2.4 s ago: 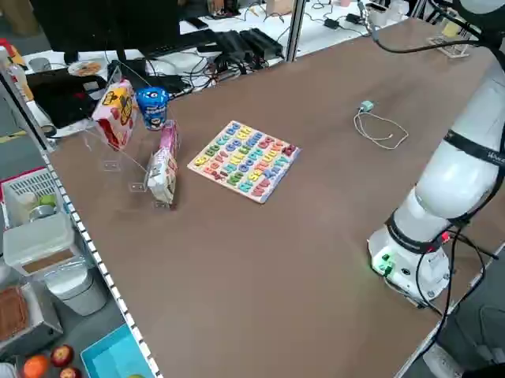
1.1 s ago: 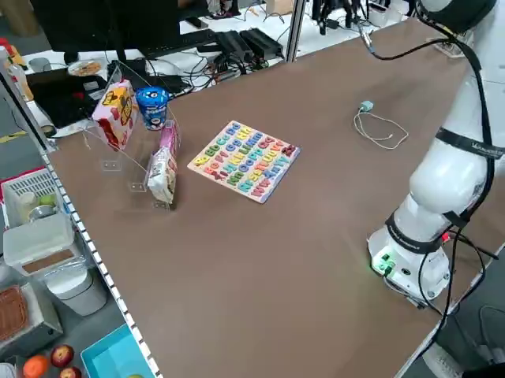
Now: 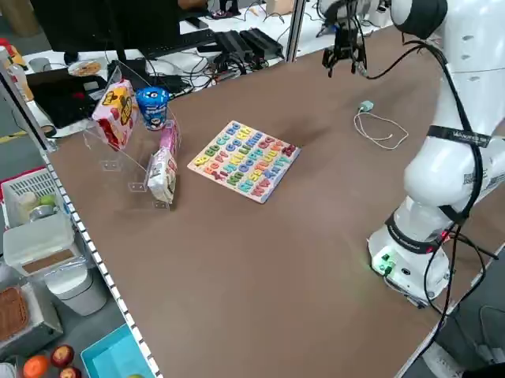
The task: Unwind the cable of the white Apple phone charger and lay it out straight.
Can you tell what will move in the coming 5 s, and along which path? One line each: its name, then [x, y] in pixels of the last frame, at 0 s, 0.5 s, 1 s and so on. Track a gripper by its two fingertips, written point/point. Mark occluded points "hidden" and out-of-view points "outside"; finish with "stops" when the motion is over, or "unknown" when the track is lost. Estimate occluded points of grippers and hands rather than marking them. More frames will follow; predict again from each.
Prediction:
black two-finger robot gripper: [330, 77]/[353, 73] [344, 102]/[365, 99] [343, 112]/[363, 110] [342, 120]/[361, 119] [342, 122]/[361, 121] [342, 122]/[360, 122] [340, 121]/[358, 120] [338, 120]/[356, 119] [340, 122]/[355, 121] [342, 122]/[356, 122] [345, 121]/[358, 120]

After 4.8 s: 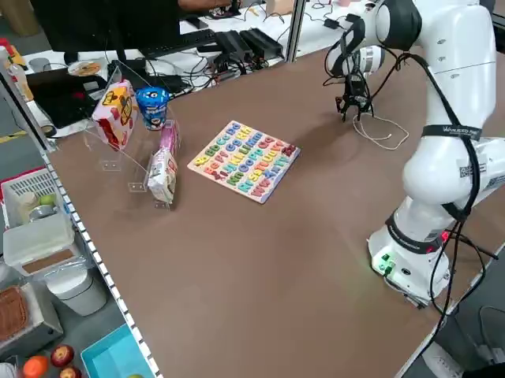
phone charger with white cable: [377, 125] [377, 125] [376, 124] [375, 123] [370, 118] [368, 115] [379, 118] [390, 120] [387, 124] [385, 128] [385, 128]
black two-finger robot gripper: [344, 122]/[358, 121] [347, 119]/[357, 118] [350, 116]/[357, 115] [352, 111]/[355, 111] [347, 101]/[350, 100] [349, 92]/[353, 91] [381, 87]/[385, 87] [413, 83]/[417, 82] [399, 56]/[412, 56] [385, 38]/[405, 40] [373, 60]/[394, 63]

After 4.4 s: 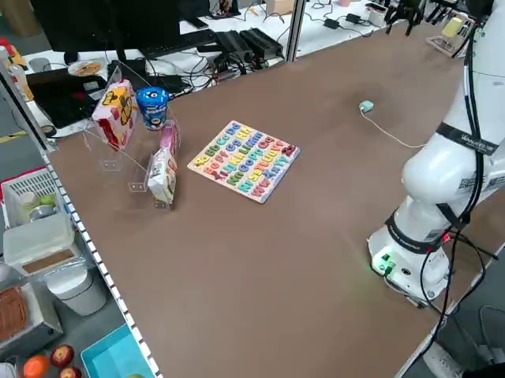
black two-finger robot gripper: [387, 34]/[407, 35] [376, 56]/[396, 59] [367, 74]/[389, 77] [364, 85]/[385, 89] [361, 96]/[382, 100] [359, 101]/[381, 106] [359, 102]/[381, 107] [358, 104]/[380, 109] [360, 106]/[378, 109] [361, 108]/[375, 110] [361, 106]/[373, 108]

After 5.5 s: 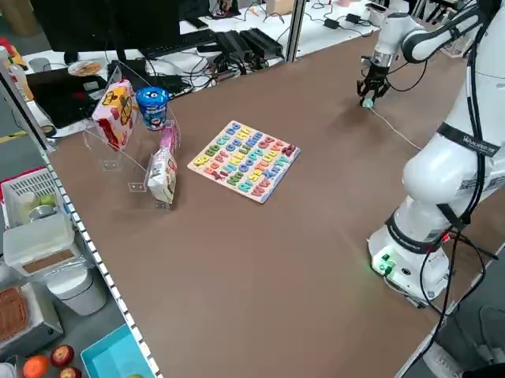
phone charger with white cable: [388, 124] [387, 117] [385, 110] [383, 105] [381, 100] stops
black two-finger robot gripper: [361, 105]/[372, 106] [358, 95]/[368, 96] [353, 89]/[362, 89] [348, 83]/[356, 83] [343, 78]/[351, 77] [340, 75]/[348, 74] [339, 75]/[346, 74] [338, 77]/[346, 76] [337, 76]/[346, 76] [335, 76]/[346, 76] [344, 68]/[364, 67]

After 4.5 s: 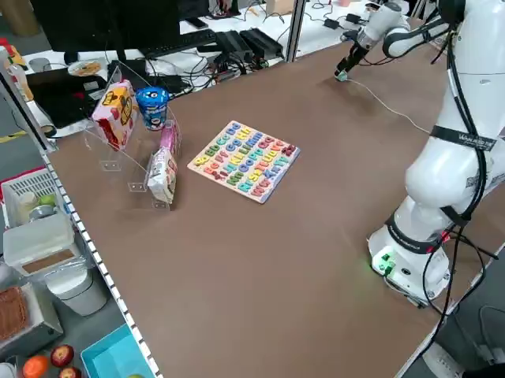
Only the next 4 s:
black two-finger robot gripper: [335, 76]/[346, 76] [344, 68]/[364, 67] [353, 60]/[382, 57] [345, 47]/[371, 42] [333, 32]/[352, 25] [314, 31]/[334, 25] [295, 30]/[317, 24] [276, 29]/[299, 24] [270, 25]/[294, 18]

